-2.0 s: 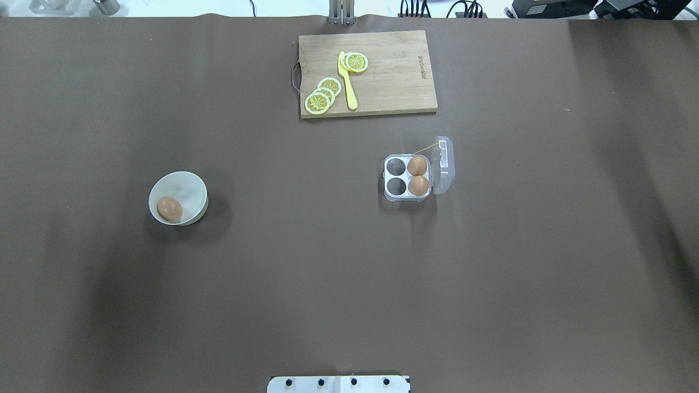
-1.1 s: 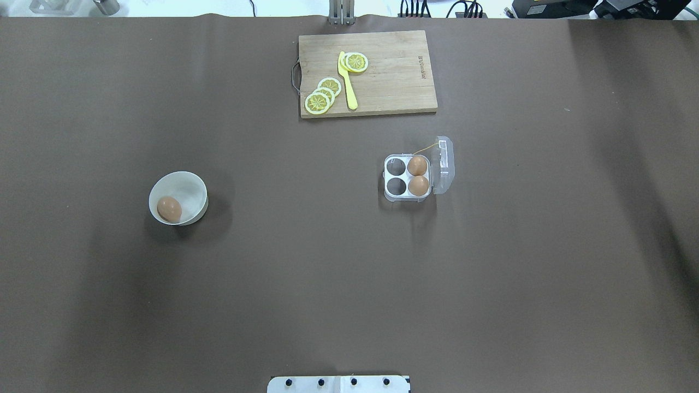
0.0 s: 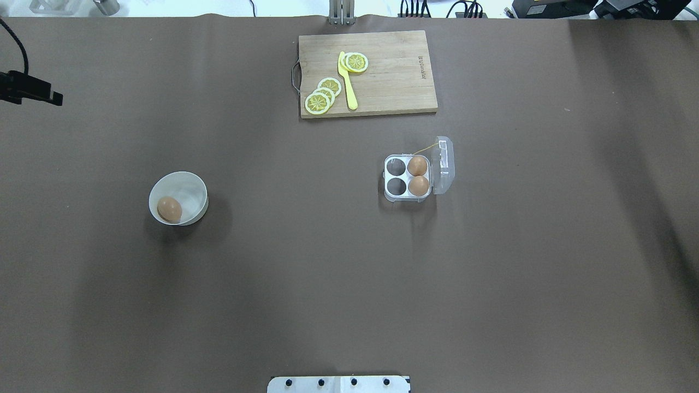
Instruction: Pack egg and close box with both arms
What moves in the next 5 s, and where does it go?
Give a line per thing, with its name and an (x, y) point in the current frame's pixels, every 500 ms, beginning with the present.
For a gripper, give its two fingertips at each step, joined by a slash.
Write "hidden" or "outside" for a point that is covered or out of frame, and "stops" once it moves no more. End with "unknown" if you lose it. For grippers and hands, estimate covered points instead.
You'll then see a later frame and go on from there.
robot's left gripper: (23, 100)/(62, 102) (59, 125)/(101, 127) (83, 136)/(128, 138) (110, 149)/(155, 151) (142, 157)/(182, 156) (151, 167)/(190, 164) (153, 174)/(193, 169) (150, 183)/(190, 178) (154, 196)/(194, 191) (157, 201)/(197, 195) (159, 201)/(195, 196)

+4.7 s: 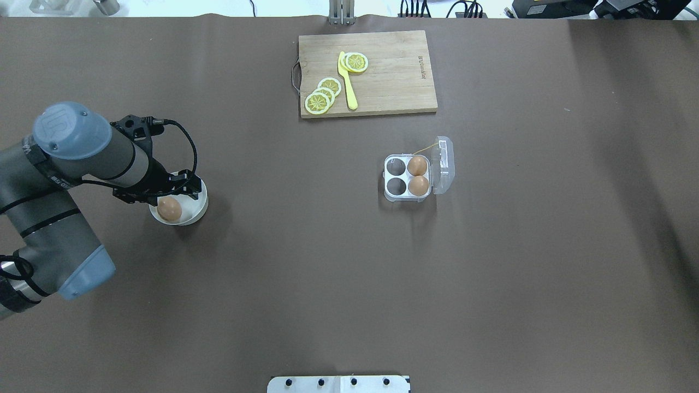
robot's left gripper: (157, 201)/(195, 196) (159, 202)/(194, 196) (158, 202)/(194, 197) (160, 203)/(196, 197) (159, 204)/(195, 199) (161, 206)/(195, 201) (163, 207)/(194, 203) (166, 206)/(195, 202) (166, 208)/(194, 205) (169, 209)/(193, 206) (174, 209)/(195, 206)

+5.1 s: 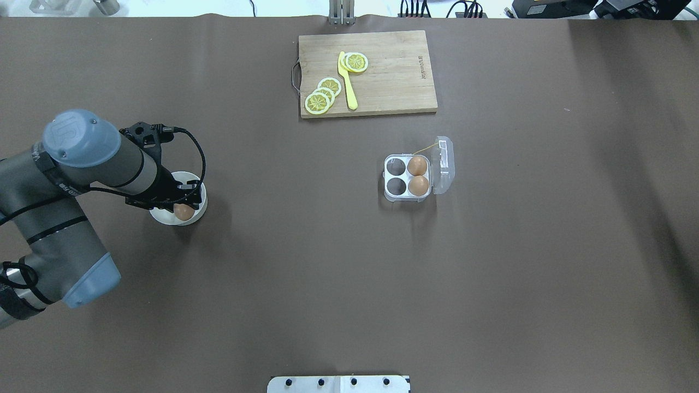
brown egg: (183, 209) (201, 192) (242, 169) (296, 149) (344, 135) (362, 139) (377, 154) (389, 173) (400, 182) stops
robot's left gripper: (176, 208)/(196, 206) (189, 195)/(211, 192) (232, 168)/(255, 165) (285, 145)/(307, 142) (339, 135)/(361, 133) (359, 138)/(380, 138) (366, 151)/(387, 154) (379, 170)/(399, 175) (387, 177)/(407, 182) (391, 171)/(411, 177) (387, 168)/(407, 173)

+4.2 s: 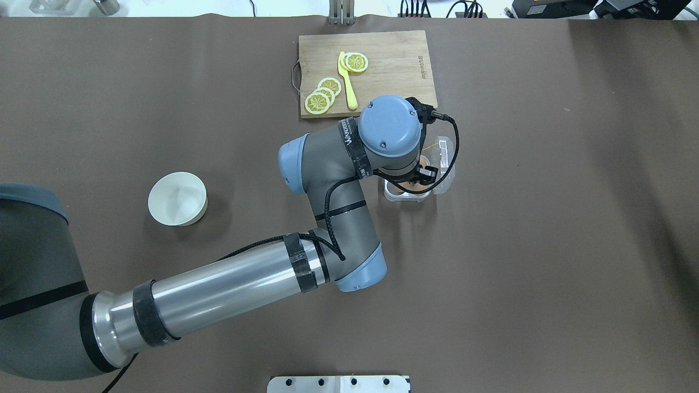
robot's left gripper: (391, 175)/(411, 180) (389, 169)/(409, 174) (388, 167)/(408, 173) (388, 167)/(413, 173) (376, 164)/(413, 172) (290, 148)/(335, 154) (159, 115)/(207, 122) (46, 103)/(94, 114) outside/(36, 120) outside outside
robot's right gripper: outside outside outside outside outside outside outside (683, 146)/outside (665, 147)/(665, 147) (644, 148)/(644, 148) (618, 145)/(618, 145)

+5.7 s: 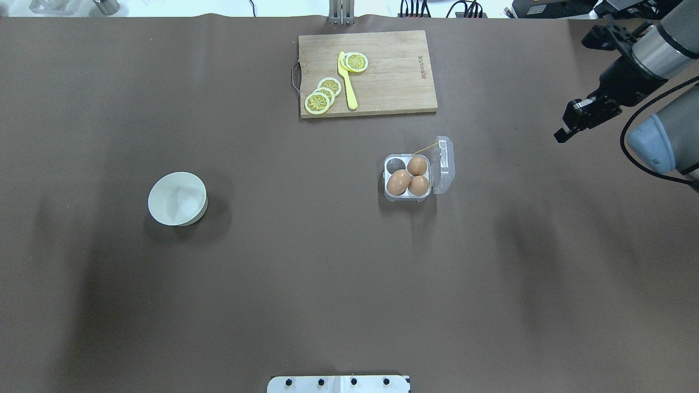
robot's right gripper: (548, 140)/(548, 140) (503, 148)/(503, 148) (471, 153)/(471, 153) (452, 156)/(452, 156) (426, 153)/(426, 153) (407, 145)/(407, 145) (446, 121)/(464, 119) (536, 103)/(567, 98) (636, 103)/(668, 97) outside outside

